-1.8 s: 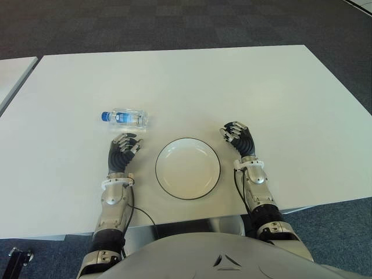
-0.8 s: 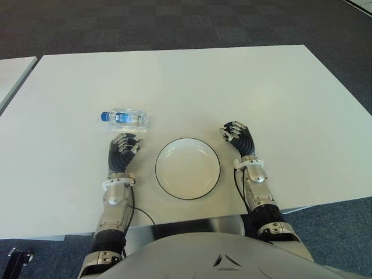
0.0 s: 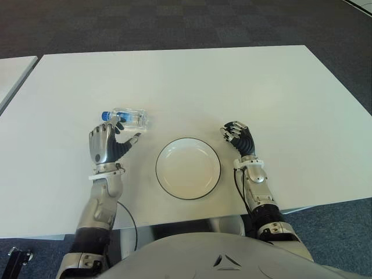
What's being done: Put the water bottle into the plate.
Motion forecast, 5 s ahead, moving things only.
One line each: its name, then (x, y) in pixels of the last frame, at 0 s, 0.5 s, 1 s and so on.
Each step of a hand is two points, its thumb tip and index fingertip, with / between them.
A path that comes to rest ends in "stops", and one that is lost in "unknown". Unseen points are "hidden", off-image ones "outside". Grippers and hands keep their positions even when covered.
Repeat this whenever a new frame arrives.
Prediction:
left robot hand: (139, 134)/(124, 120) (140, 125)/(119, 103) (138, 115)/(110, 86) (140, 114)/(118, 88) (142, 120)/(122, 95) (142, 125)/(125, 102) (142, 125)/(126, 103) (140, 125)/(126, 105) (139, 126)/(127, 107) stops

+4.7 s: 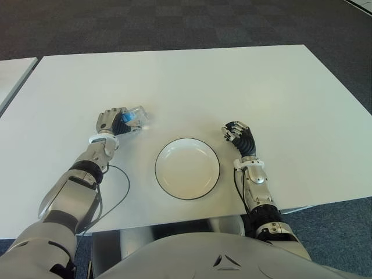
clear water bottle with blue cap: (127, 117) (126, 116) (128, 117) (133, 116) (144, 110) (159, 102) (173, 112) (186, 134) (188, 148) (189, 156) (188, 158)
left robot hand: (140, 128)/(126, 109) (140, 126)/(124, 108) (143, 128)/(128, 109) (147, 127)/(133, 107) (158, 123)/(144, 99) (175, 118)/(160, 88) (188, 128)/(177, 97) (197, 150)/(194, 120) (200, 164)/(197, 136) (199, 171)/(197, 143) (198, 173)/(198, 143)

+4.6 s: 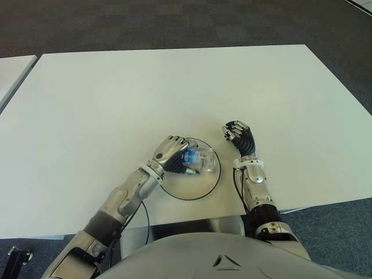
left robot hand: (199, 173)/(197, 145) (198, 173)/(198, 142) (197, 173)/(200, 140) (197, 174)/(201, 138) (197, 175)/(201, 139) (198, 174)/(200, 138) (200, 171)/(201, 132) (202, 166)/(200, 123) (202, 163)/(198, 120) (198, 156)/(187, 112) (178, 139)/(158, 103)

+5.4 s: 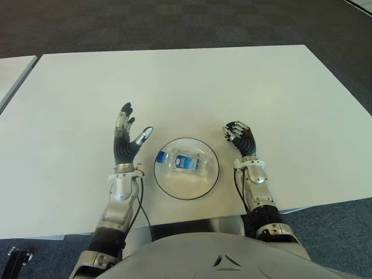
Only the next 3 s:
left robot hand: (152, 128)/(131, 109) (140, 137)/(119, 122) (138, 139)/(119, 125) (135, 138)/(122, 126) (135, 134)/(125, 127) (138, 132)/(131, 128) (141, 132)/(135, 128)

